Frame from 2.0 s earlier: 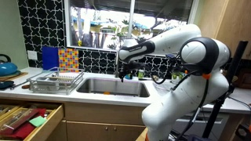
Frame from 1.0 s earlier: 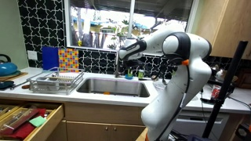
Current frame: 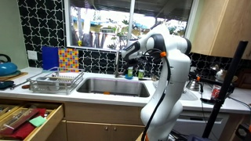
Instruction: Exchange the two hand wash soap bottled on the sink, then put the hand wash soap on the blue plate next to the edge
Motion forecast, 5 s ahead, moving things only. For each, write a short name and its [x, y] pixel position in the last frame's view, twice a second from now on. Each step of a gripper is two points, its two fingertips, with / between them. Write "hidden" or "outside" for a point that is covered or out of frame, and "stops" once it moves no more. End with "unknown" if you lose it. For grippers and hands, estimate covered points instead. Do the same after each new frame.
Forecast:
green hand soap bottle: [130, 72] [130, 72] [130, 72] [130, 72] [130, 72] [130, 72] [130, 72] [130, 72] [130, 71] [131, 71] [136, 70]
gripper: [134, 71]/[126, 72] [136, 70]/[129, 71] [136, 69]/[129, 70] [136, 68]/[129, 69] [136, 68]/[130, 69] [135, 68]/[129, 69] [133, 69]/[127, 69] [133, 69]/[127, 69] [133, 69]/[127, 69] [132, 68]/[128, 68] [137, 63]/[132, 63]

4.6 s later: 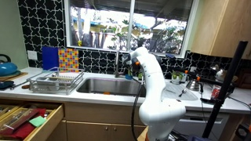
green hand soap bottle: [131, 71] [138, 70] [144, 70] [146, 72] [147, 74] stops
gripper: [133, 67]/[128, 67] [138, 63]/[134, 63] [147, 66]/[143, 66] [153, 71]/[148, 71] [151, 73]/[146, 73] [151, 72]/[145, 72] [151, 67]/[144, 66] [150, 63]/[144, 64] [149, 63]/[142, 65] [147, 64]/[141, 66] [146, 65]/[140, 67]

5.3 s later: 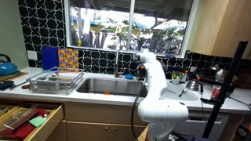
white hand soap bottle with green label: [141, 74] [141, 74] [141, 73] [140, 71] [134, 68] [131, 70] [130, 72] stops
gripper: [144, 66]/[140, 67] [142, 67]/[141, 67] [142, 67]/[141, 67] [142, 63]/[141, 63] [137, 60]/[136, 60] [133, 63]/[132, 63] [132, 66]/[131, 66] [134, 65]/[130, 65] [139, 62]/[133, 62] [139, 63]/[133, 64] [142, 71]/[135, 71]

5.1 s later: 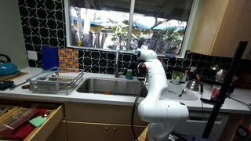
gripper: [142, 72]/[136, 72] [140, 75]/[133, 74] [138, 76]/[132, 75] [138, 78]/[132, 76] [137, 79]/[132, 77] [135, 78]/[134, 78] [135, 79]/[133, 78] [135, 79]/[133, 79] [134, 79]/[134, 78] [134, 77]/[134, 77] [135, 75]/[135, 75]

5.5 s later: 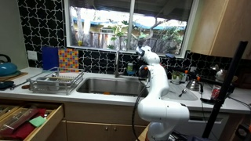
white hand soap bottle with green label: [130, 67] [130, 66] [131, 65] [132, 66] [131, 70] [129, 74] [127, 78] [126, 80] [125, 84] [124, 87] [123, 90]
small blue plate: [131, 72] [131, 71] [131, 70] [133, 72] [133, 75] [131, 80] [129, 84] [128, 86] [127, 90] [125, 94] [124, 96]
gripper: [135, 73]/[135, 73] [136, 70]/[135, 70] [136, 71]/[135, 70] [138, 73]/[137, 73] [137, 77]/[137, 77] [135, 81]/[134, 81] [133, 83]/[133, 83] [132, 85]/[131, 85] [129, 89]/[129, 89] [126, 91]/[126, 91] [125, 93]/[125, 93]

